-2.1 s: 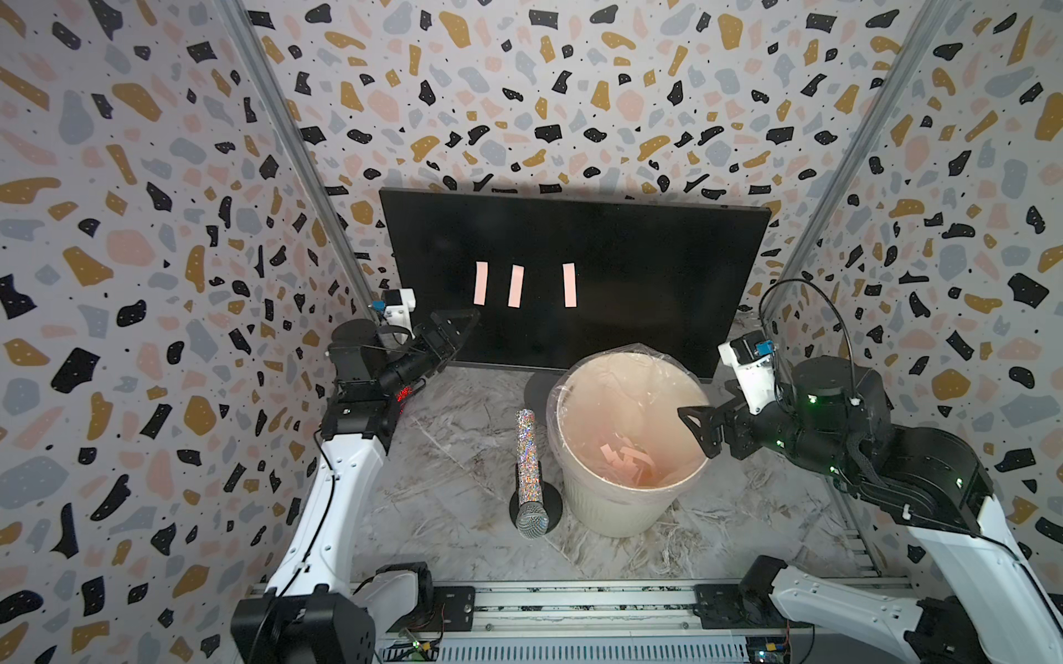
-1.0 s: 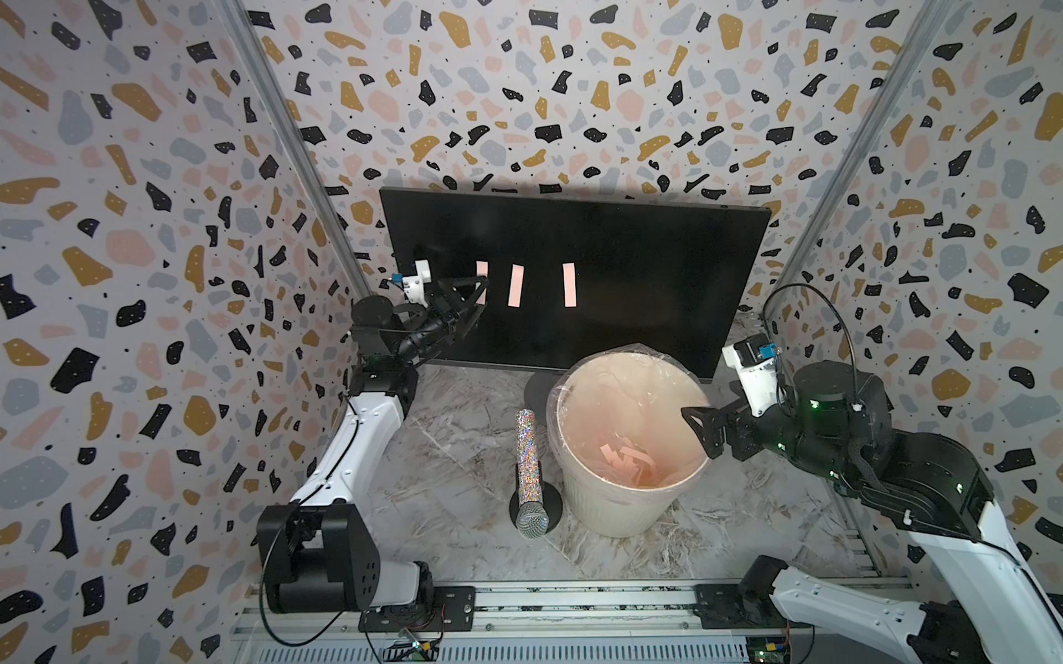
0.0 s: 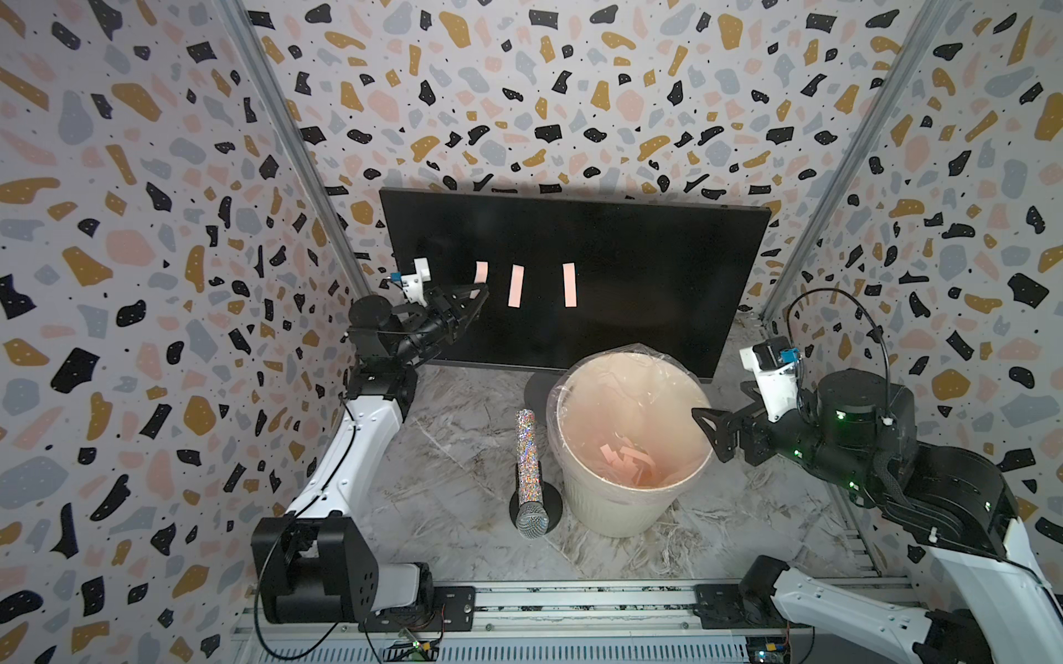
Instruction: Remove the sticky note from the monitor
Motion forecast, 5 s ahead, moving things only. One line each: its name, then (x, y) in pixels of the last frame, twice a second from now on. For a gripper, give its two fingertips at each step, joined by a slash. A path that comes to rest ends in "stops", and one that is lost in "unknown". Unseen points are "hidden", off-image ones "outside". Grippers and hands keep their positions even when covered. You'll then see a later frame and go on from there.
pink sticky note: (480, 282) (479, 285) (483, 296) (507, 313) (564, 349) (608, 389) (627, 419) (627, 442) (626, 455) stops
robot's left gripper: (486, 291)/(486, 287) (486, 294)/(486, 293) (486, 306)/(486, 305) (510, 327)/(510, 326) (568, 368)/(568, 367) (606, 406)/(607, 406) (631, 435)/(632, 435) (619, 436)/(639, 442) (605, 409)/(635, 421) (531, 359)/(560, 351) (516, 331)/(533, 309)

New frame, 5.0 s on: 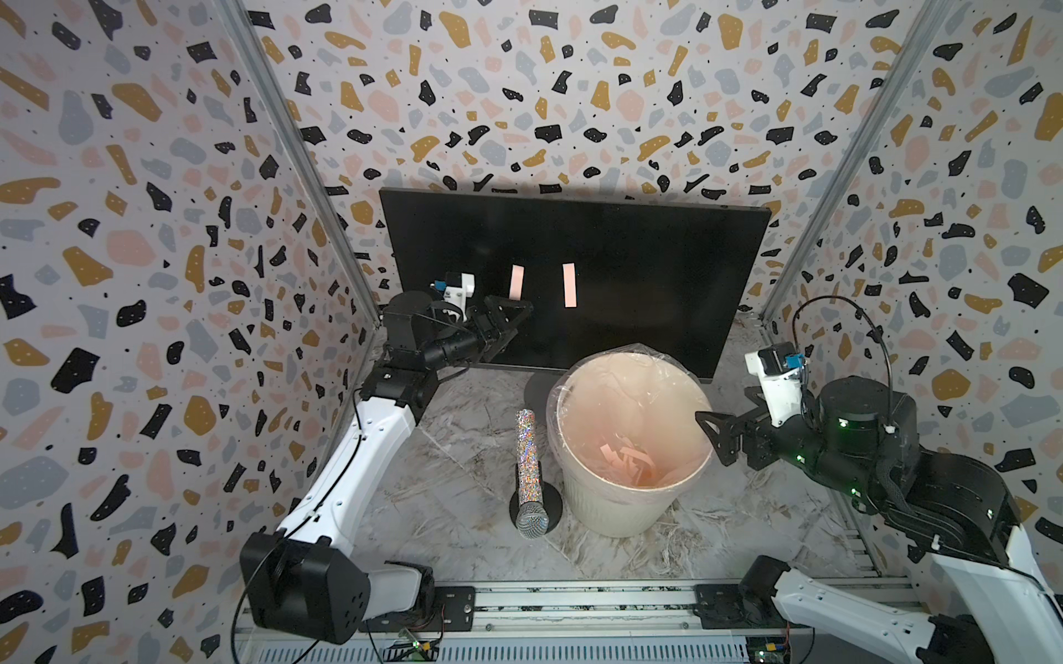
pink sticky note: (517, 286) (517, 286) (516, 287) (516, 295) (519, 315) (561, 350) (609, 388) (628, 418) (629, 451) stops
robot's left gripper: (517, 329)/(532, 307) (524, 307)/(530, 294) (527, 301)/(528, 299) (525, 311)/(526, 310) (528, 332)/(528, 331) (570, 370)/(570, 370) (616, 410)/(617, 410) (631, 433)/(633, 433) (626, 435)/(641, 442) (611, 412)/(648, 432) (565, 345)/(604, 348)

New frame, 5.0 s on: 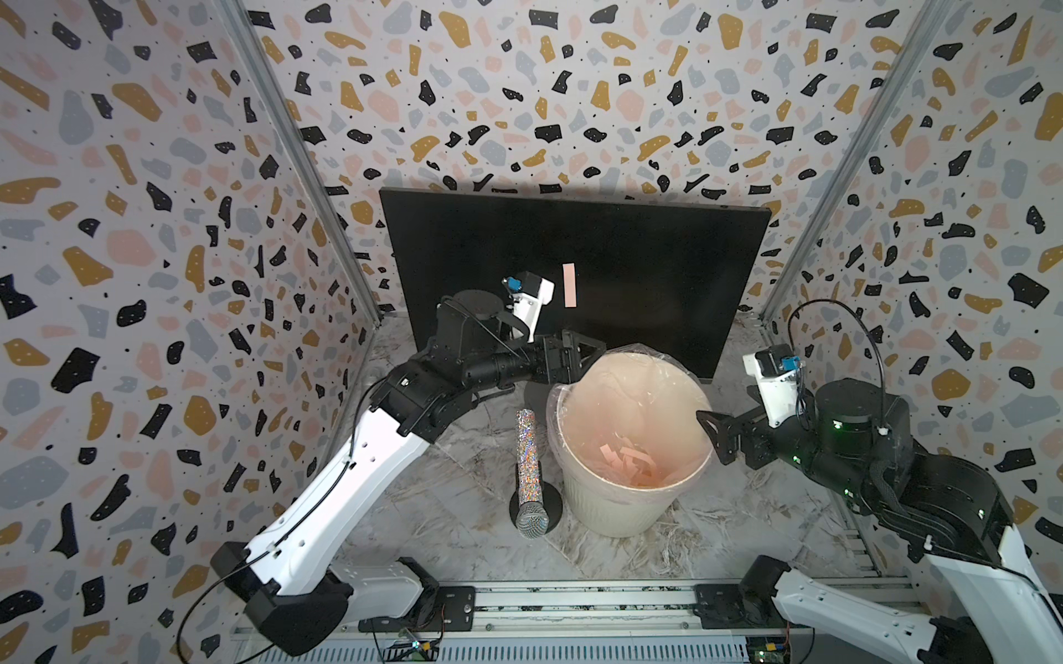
pink sticky note: (570, 284) (570, 284) (570, 284) (570, 284) (570, 282) (569, 282) (568, 281) (568, 281) (568, 281) (570, 304) (592, 350)
robot's left gripper: (565, 345)/(604, 348) (571, 323)/(596, 311) (580, 315)/(597, 303) (580, 300)/(592, 290) (579, 303)/(594, 292) (577, 312)/(593, 301) (575, 303)/(589, 291) (578, 293)/(586, 286) (579, 294)/(580, 293) (572, 316)/(573, 315) (591, 357)/(592, 357)

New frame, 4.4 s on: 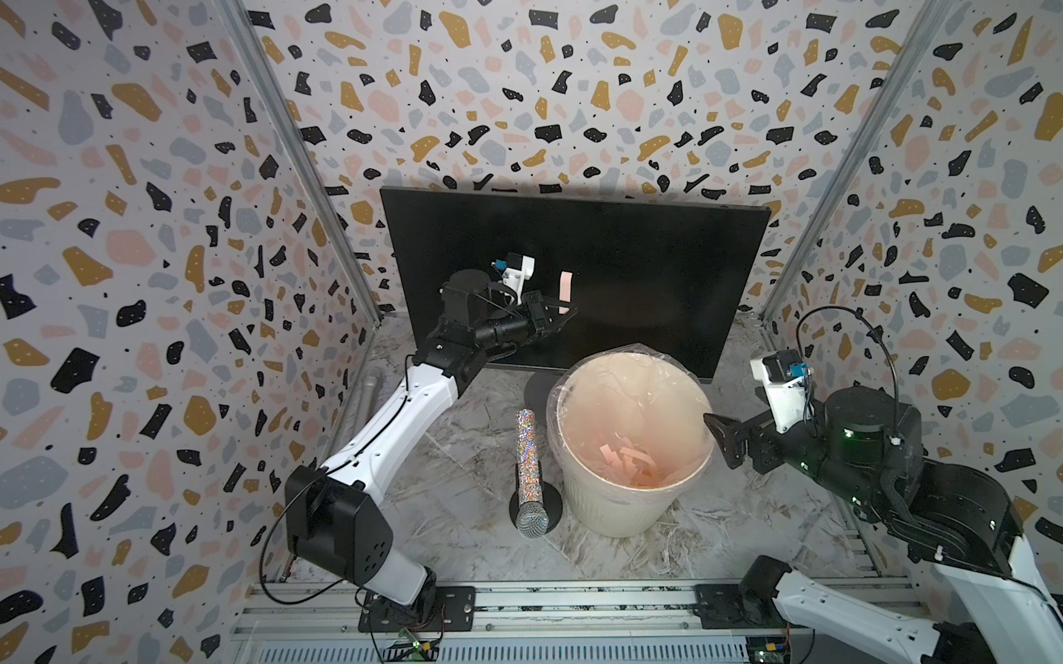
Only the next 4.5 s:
pink sticky note: (565, 292) (586, 338) (607, 383) (628, 424) (627, 446) (625, 456) stops
robot's left gripper: (574, 308)/(574, 308) (582, 343)/(583, 342) (609, 401)/(610, 401) (627, 442)/(632, 445) (611, 425)/(643, 447) (555, 360)/(605, 384) (416, 349)/(471, 344) (391, 432)/(439, 421) (418, 421)/(461, 418) (430, 415)/(472, 417)
robot's right gripper: (704, 415)/(755, 391) (704, 415)/(755, 391) (704, 415)/(756, 391) (704, 418)/(756, 394) (706, 420)/(759, 397) (717, 404)/(776, 384) (773, 376)/(840, 383) (765, 431)/(816, 448) (734, 421)/(779, 431) (710, 413)/(753, 418)

